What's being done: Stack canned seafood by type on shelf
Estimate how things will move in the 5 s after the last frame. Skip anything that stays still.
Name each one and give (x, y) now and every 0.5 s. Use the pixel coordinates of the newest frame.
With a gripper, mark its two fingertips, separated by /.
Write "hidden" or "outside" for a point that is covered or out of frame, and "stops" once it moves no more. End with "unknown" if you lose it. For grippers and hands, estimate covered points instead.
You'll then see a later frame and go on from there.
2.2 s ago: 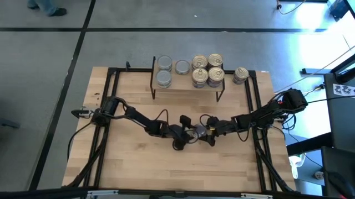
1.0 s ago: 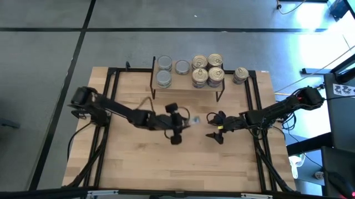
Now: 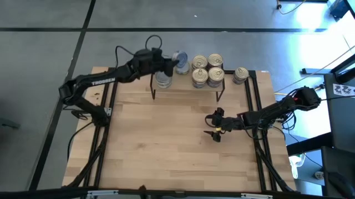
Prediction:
robot's left gripper: (175, 61)/(178, 62) (181, 62)/(185, 63) (181, 63)/(186, 64) (181, 62)/(186, 63) (181, 59)/(185, 61) (179, 57)/(184, 59) (177, 57)/(182, 60) (175, 59)/(179, 65) (169, 97)/(171, 104) (161, 108)/(163, 115) (159, 109)/(160, 116)
robot's right gripper: (203, 131)/(206, 118) (204, 131)/(206, 118) (204, 131)/(206, 118) (204, 131)/(206, 118) (204, 131)/(206, 118) (203, 131)/(206, 118) (203, 132)/(205, 119) (204, 133)/(205, 120) (216, 126)/(221, 114) (232, 103)/(243, 95) (239, 89)/(244, 87)

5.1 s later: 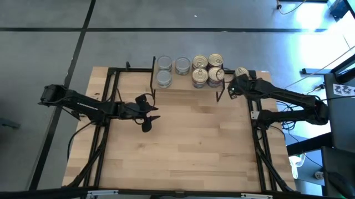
robot's right gripper: (241, 87)/(244, 85) (243, 70)/(243, 70) (244, 66)/(246, 66) (242, 69)/(243, 70) (241, 71)/(242, 71) (241, 71)/(243, 71) (242, 67)/(244, 67) (242, 63)/(244, 63) (226, 81)/(227, 80) (218, 86)/(228, 78) (212, 84)/(222, 77)

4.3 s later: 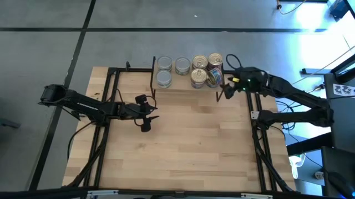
robot's left gripper: (158, 109)/(159, 116) (158, 109)/(159, 116) (158, 109)/(159, 116) (158, 109)/(159, 116) (158, 109)/(159, 116) (158, 108)/(159, 115) (158, 108)/(159, 115) (158, 108)/(159, 115) (158, 108)/(159, 115) (157, 108)/(158, 115) (146, 101)/(148, 107)
robot's right gripper: (220, 85)/(227, 80) (215, 85)/(225, 78) (213, 80)/(222, 74) (216, 79)/(222, 74) (217, 80)/(221, 74) (218, 77)/(222, 70) (218, 76)/(222, 69) (213, 80)/(219, 72) (212, 83)/(219, 72) (218, 91)/(226, 81) (228, 96)/(235, 86)

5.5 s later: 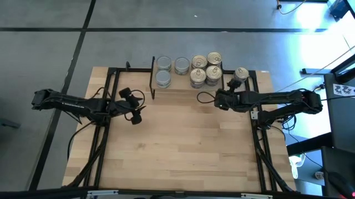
silver can with blue label: (182, 65) (178, 64) (175, 64) stops
gold pull-tab can: (214, 74) (210, 73) (206, 73) (206, 73) (206, 73) (206, 73) (206, 73) (206, 73) (206, 73) (205, 74) (204, 74)
gold pull-tab can: (241, 75) (241, 75) (241, 75) (241, 75) (241, 75) (241, 75) (241, 75) (241, 78) (242, 86) (242, 90) (241, 94)
gold pull-tab can: (239, 78) (239, 78) hidden (239, 78) (239, 78) (239, 78) (239, 78) (240, 81) (240, 88) (240, 93) (240, 97)
wooden shelf with black frame: (187, 78) (184, 78) (180, 77) stops
robot's right gripper: (222, 93)/(227, 83) (219, 92)/(224, 82) (215, 91)/(221, 81) (230, 74)/(236, 72) (239, 66)/(239, 66) (239, 67)/(240, 67) (241, 70)/(242, 70) (240, 76)/(242, 76) (242, 84)/(243, 83) (239, 91)/(240, 91) (241, 93)/(242, 92)

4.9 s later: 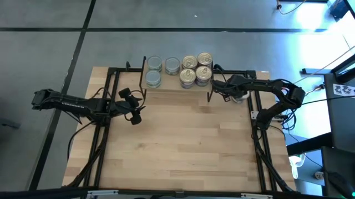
gold pull-tab can: (241, 94) hidden hidden (241, 93) (241, 93) hidden hidden hidden (200, 124) (202, 125) (205, 126)
gold pull-tab can: (240, 97) hidden hidden hidden hidden hidden hidden hidden hidden hidden (204, 127)
robot's left gripper: (142, 100)/(145, 106) (142, 100)/(145, 106) (142, 100)/(145, 106) (143, 99)/(146, 106) (144, 99)/(147, 106) (144, 99)/(146, 106) (144, 99)/(147, 106) (144, 100)/(147, 106) (152, 111)/(154, 118) (166, 116)/(167, 123) (186, 117)/(187, 128)
robot's right gripper: (240, 93)/(242, 92) (242, 96)/(243, 95) (245, 99)/(246, 98) (244, 94)/(245, 93) (245, 93)/(246, 93) (245, 99)/(246, 98) (244, 107)/(245, 106) (230, 118)/(231, 117) (209, 126)/(210, 125) (213, 126)/(213, 125) (217, 131)/(217, 130)

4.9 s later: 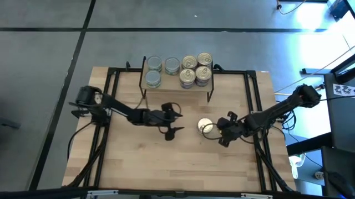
gold pull-tab can: (205, 125) (205, 126) (205, 126) (203, 127) (192, 130) (185, 135) stops
robot's left gripper: (182, 116)/(183, 127) (196, 122)/(197, 133) (200, 121)/(201, 132) (200, 122)/(200, 133) (190, 127)/(191, 138) (181, 131)/(182, 142) (174, 131)/(176, 142) (172, 132)/(173, 143) (172, 131)/(173, 142) (173, 131)/(173, 143) (179, 134)/(175, 143)
robot's right gripper: (218, 130)/(218, 128) (216, 130)/(217, 127) (212, 132)/(214, 123) (209, 132)/(211, 124) (197, 135)/(199, 126) (192, 140)/(193, 131) (192, 139)/(193, 131) (188, 139)/(189, 132) (189, 136)/(189, 136) stops

